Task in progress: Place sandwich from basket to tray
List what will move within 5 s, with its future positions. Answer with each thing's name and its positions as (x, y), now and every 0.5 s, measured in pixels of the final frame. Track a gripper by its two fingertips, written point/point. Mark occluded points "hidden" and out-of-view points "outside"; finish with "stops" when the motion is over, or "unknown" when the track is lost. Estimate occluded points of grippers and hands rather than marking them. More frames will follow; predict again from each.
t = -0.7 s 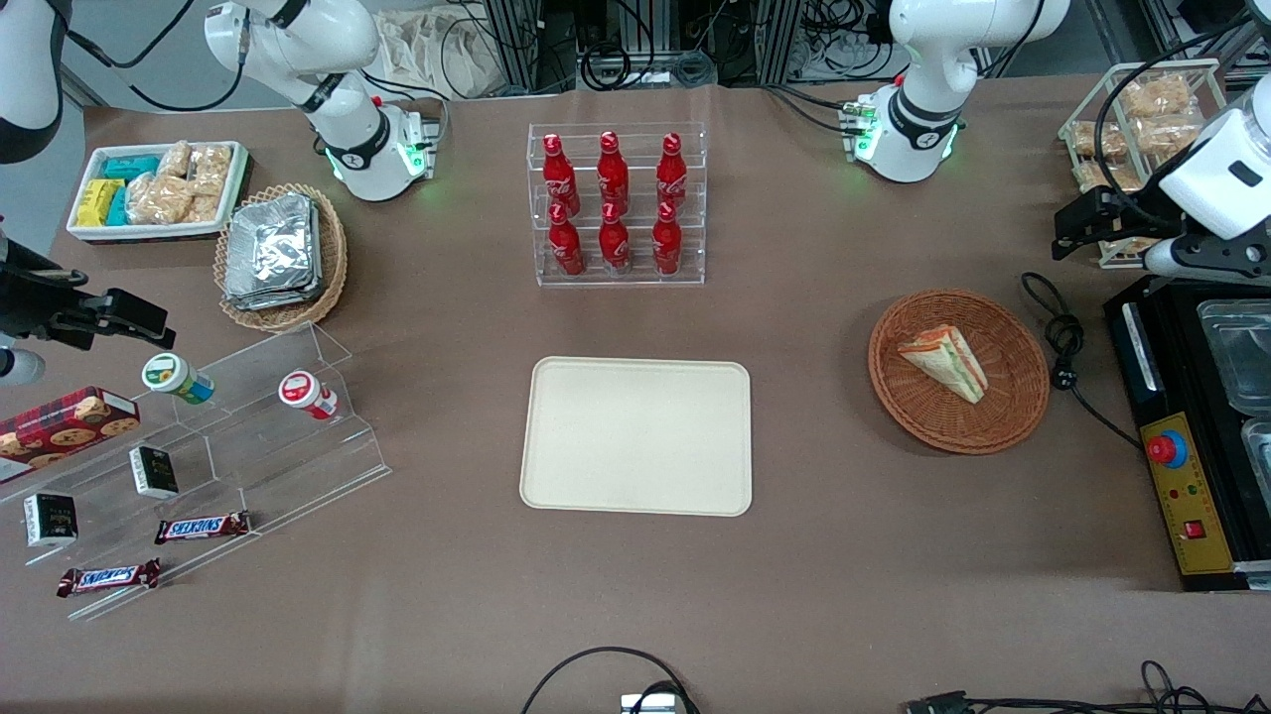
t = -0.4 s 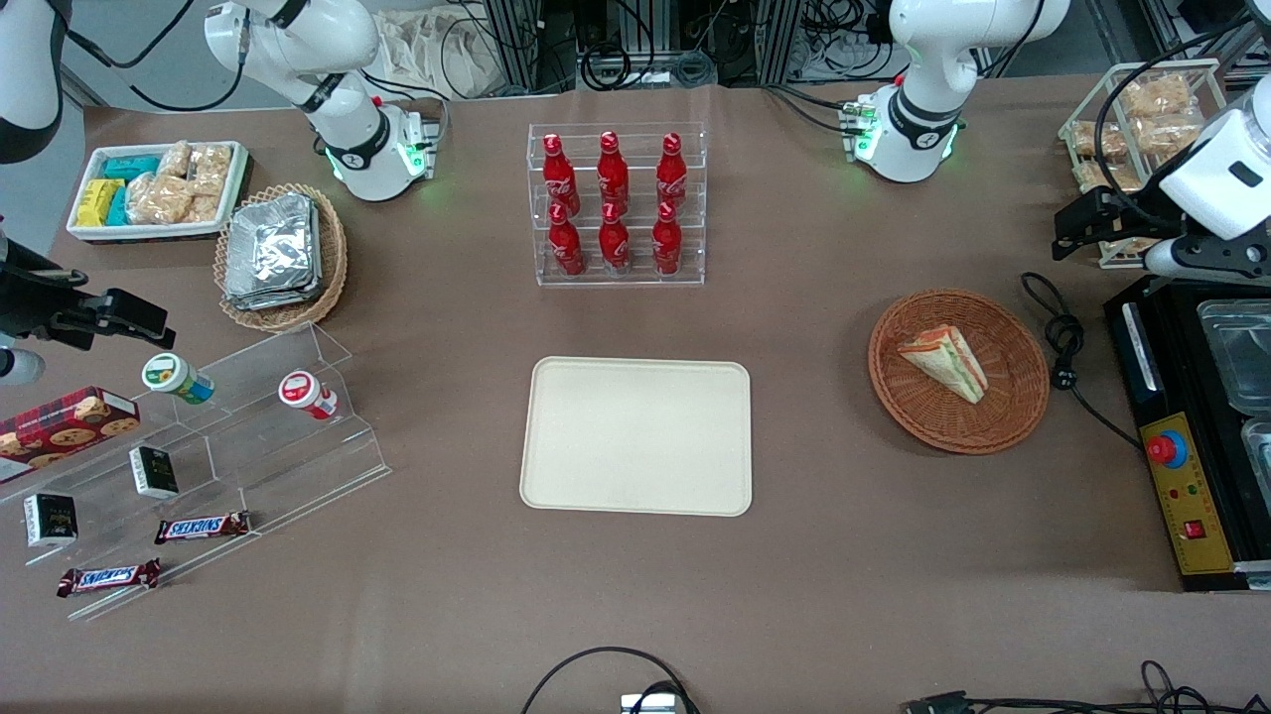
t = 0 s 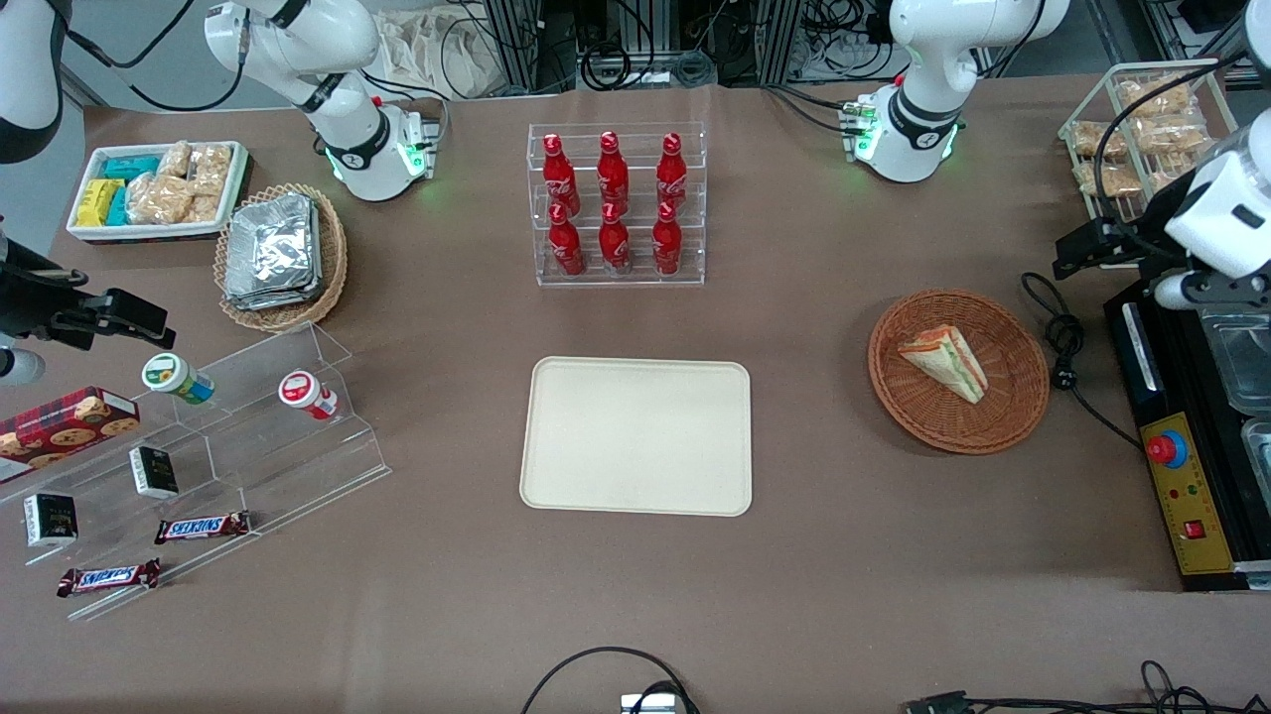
triangular sandwich: (945, 361) (945, 361) (945, 361) (945, 361) (945, 361) (945, 361) (945, 361) (948, 364) (956, 366) (963, 368) (910, 377)
gripper: (1058, 273)/(1137, 272) (1015, 318)/(1080, 308) (985, 330)/(1040, 308) (952, 337)/(1000, 309) (939, 345)/(981, 314) (928, 361)/(966, 328) (927, 364)/(960, 336) (935, 358)/(948, 348) (958, 349)/(966, 344) (955, 345)/(965, 342) (901, 345)/(912, 345)

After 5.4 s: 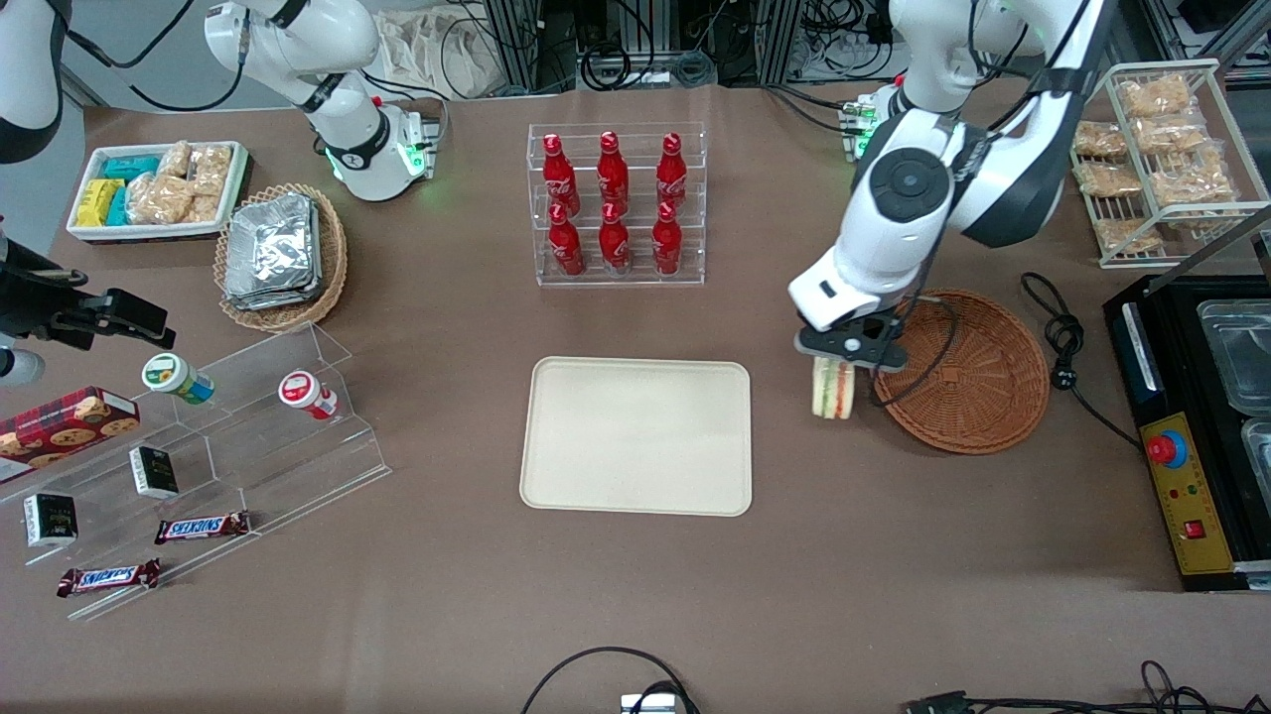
triangular sandwich: (832, 383) (758, 415) (714, 435) stops
gripper: (832, 344)/(842, 346) (758, 374)/(769, 376) (713, 399)/(722, 401) (707, 410)/(715, 412) (693, 409)/(723, 415) (681, 417)/(736, 420) (753, 422)/(816, 416) (867, 432)/(937, 412) (980, 416)/(1055, 397) (1035, 401)/(1114, 389) (1074, 362)/(1156, 357)

